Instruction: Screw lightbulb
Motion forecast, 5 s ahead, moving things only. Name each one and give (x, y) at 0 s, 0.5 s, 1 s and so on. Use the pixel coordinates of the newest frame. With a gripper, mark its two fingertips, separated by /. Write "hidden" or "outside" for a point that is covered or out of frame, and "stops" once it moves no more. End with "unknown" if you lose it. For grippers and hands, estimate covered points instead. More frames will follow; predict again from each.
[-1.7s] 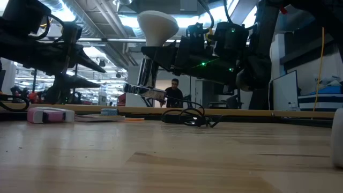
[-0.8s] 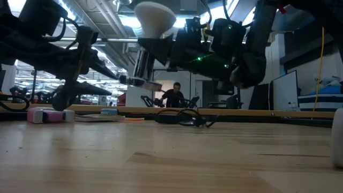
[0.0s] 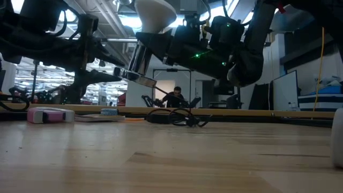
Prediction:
white light bulb: (154, 19) (156, 18) (159, 17) (160, 19) (158, 30) (156, 46) (151, 62) (152, 58) (151, 46) (150, 38) (151, 38)
chrome lamp base: (137, 69) (137, 68) (136, 68) (135, 69) (135, 77) (135, 90) (139, 107) (137, 103) (137, 95) (139, 88) (139, 88)
black power cord: (177, 117) (180, 117) (183, 117) (185, 118) (183, 119) (178, 118) (185, 118) (185, 118) (187, 118) stops
robot's left gripper: (121, 78)/(124, 65) (123, 74)/(124, 69) (125, 70)/(127, 64) (128, 71)/(130, 65) (130, 68)/(131, 61) (122, 90)/(125, 83) (113, 103)/(117, 93) (111, 100)/(115, 92) (111, 101)/(114, 93) (112, 100)/(115, 93) (110, 105)/(113, 96)
robot's right gripper: (137, 34)/(139, 38) (138, 30)/(138, 34) (140, 27)/(138, 30) (139, 29)/(137, 31) (137, 36)/(139, 39) (136, 61)/(141, 63) (136, 83)/(140, 84) (134, 76)/(138, 78) (133, 57)/(135, 59) stops

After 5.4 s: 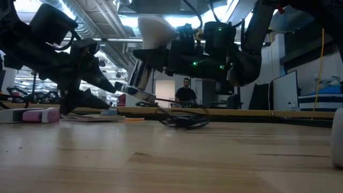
white light bulb: (155, 36) (153, 45) (153, 45) (153, 44) (155, 42) (156, 41) (157, 44) (157, 41) (157, 43) (155, 51) (153, 59)
chrome lamp base: (138, 84) (142, 92) (142, 92) (142, 92) (147, 91) (150, 92) (145, 96) (142, 91) (140, 92) (143, 99) (146, 107)
black power cord: (184, 118) (188, 117) (189, 117) (189, 117) (192, 117) (195, 117) (193, 117) (193, 117) (195, 118) (202, 119) (209, 120)
robot's left gripper: (110, 106)/(116, 91) (109, 101)/(114, 85) (113, 100)/(120, 85) (116, 100)/(124, 86) (128, 110)/(137, 96) (133, 101)/(137, 93) (128, 100)/(131, 94) (129, 89)/(130, 85) (130, 88)/(132, 83) (134, 83)/(137, 76) (134, 77)/(135, 71)
robot's right gripper: (134, 54)/(136, 56) (134, 60)/(137, 62) (134, 58)/(137, 60) (134, 58)/(137, 60) (134, 59)/(137, 61) (134, 55)/(135, 57) (134, 58)/(133, 59) (134, 56)/(133, 57) (134, 54)/(134, 55) (134, 67)/(136, 68) (136, 78)/(141, 80)

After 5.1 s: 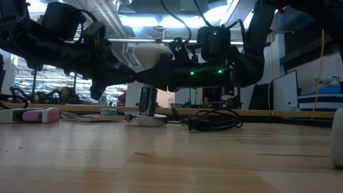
white light bulb: (153, 61) (156, 70) (152, 63) (148, 62) (147, 68) (146, 74) (149, 74) (152, 75) stops
chrome lamp base: (147, 108) (154, 111) (148, 104) (144, 102) (144, 108) (145, 112) (147, 112) (150, 112) stops
black power cord: (211, 121) (208, 120) (200, 120) (195, 120) stops
robot's left gripper: (133, 77)/(133, 71) (125, 91)/(125, 86) (152, 37)/(150, 31) (151, 74)/(149, 72) (141, 79)/(136, 77) (164, 45)/(163, 39) (136, 97)/(135, 96) (135, 102)/(135, 102) (147, 114)/(147, 114) (151, 114)/(149, 117) (148, 116)/(147, 121)
robot's right gripper: (136, 78)/(141, 81) (138, 84)/(144, 87) (140, 81)/(147, 84) (134, 85)/(141, 87) (133, 92)/(140, 94) (131, 93)/(138, 94) (129, 91)/(135, 93) (142, 92)/(150, 94) (143, 92)/(152, 94) (142, 93)/(150, 94) (140, 92)/(148, 94)

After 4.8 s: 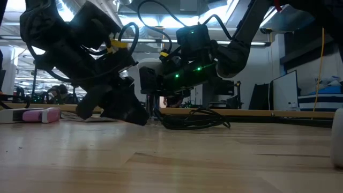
white light bulb: (153, 76) (152, 75) (151, 75) (151, 75) (154, 76) (157, 76) (159, 77) (158, 77) (158, 77) (153, 71) (144, 62)
chrome lamp base: (151, 113) (150, 113) (149, 113) (150, 113) (153, 113) (157, 113) (158, 113) (158, 113) (158, 113) (151, 112) (140, 111)
black power cord: (193, 120) (193, 120) (193, 120) (193, 120) (193, 120) (193, 120) (192, 119) (183, 118) (158, 117) (131, 116) (110, 117)
robot's left gripper: (148, 117)/(146, 121) (135, 121)/(131, 126) (143, 103)/(135, 112) (150, 99)/(143, 108) (154, 111)/(146, 121) (157, 110)/(149, 119) (155, 113)/(154, 115) (144, 118)/(144, 119) (111, 125)/(111, 125) (63, 122)/(63, 122) (38, 120)/(38, 120)
robot's right gripper: (141, 92)/(150, 94) (141, 93)/(149, 94) (138, 92)/(146, 93) (140, 92)/(148, 94) (145, 93)/(154, 94) (149, 93)/(157, 95) (150, 95)/(159, 96) (148, 95)/(156, 96) (148, 95)/(156, 95) (140, 90)/(149, 92) (126, 87)/(132, 91)

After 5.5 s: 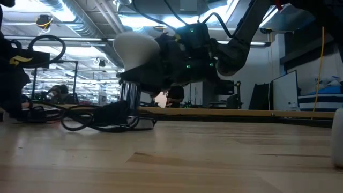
white light bulb: (136, 54) (133, 53) (135, 64) (138, 68) (141, 69) (142, 70) (143, 70) (144, 70) (145, 71) (146, 71) hidden
chrome lamp base: (130, 110) (130, 110) (132, 112) (136, 112) (138, 112) (141, 112) (142, 112) (142, 112) stops
black power cord: (88, 117) (144, 124) (136, 122) (138, 121) (141, 121) (142, 121) (147, 121) (154, 121) (156, 120) stops
robot's left gripper: (22, 116)/(22, 116) (16, 122)/(16, 122) (34, 121)/(35, 117) (101, 79)/(102, 75) (133, 78)/(135, 74) (144, 93)/(150, 82) (149, 113)/(160, 96) (158, 113)/(169, 98) (160, 122)/(171, 108) (161, 120)/(171, 106) (164, 117)/(169, 110)
robot's right gripper: (121, 77)/(120, 83) (122, 77)/(120, 83) (122, 88)/(127, 91) (127, 90)/(134, 92) (130, 90)/(137, 91) (130, 90)/(137, 91) (134, 88)/(142, 90) stops

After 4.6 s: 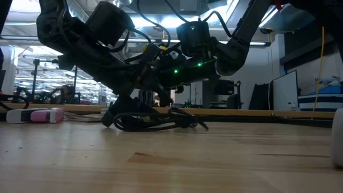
chrome lamp base: (145, 112) (145, 112) (144, 112) (138, 113) (137, 113) (138, 113) (150, 112) stops
black power cord: (159, 120) (159, 120) (159, 120) (160, 121) (162, 121) (162, 121) (156, 120) (162, 120) (167, 120) (169, 119) (173, 119)
robot's left gripper: (162, 119)/(171, 106) (164, 116)/(168, 111) (167, 109)/(167, 109) (163, 106)/(169, 95) (168, 90)/(173, 81) (159, 95)/(163, 88) (159, 91)/(163, 83) (170, 99)/(178, 86) (170, 107)/(181, 90) (178, 116)/(189, 100) (176, 117)/(187, 103)
robot's right gripper: (134, 86)/(142, 88) (134, 86)/(142, 87) (134, 87)/(142, 88) (132, 88)/(140, 89) (131, 91)/(138, 93) (131, 96)/(138, 97) (143, 94)/(151, 94) stops

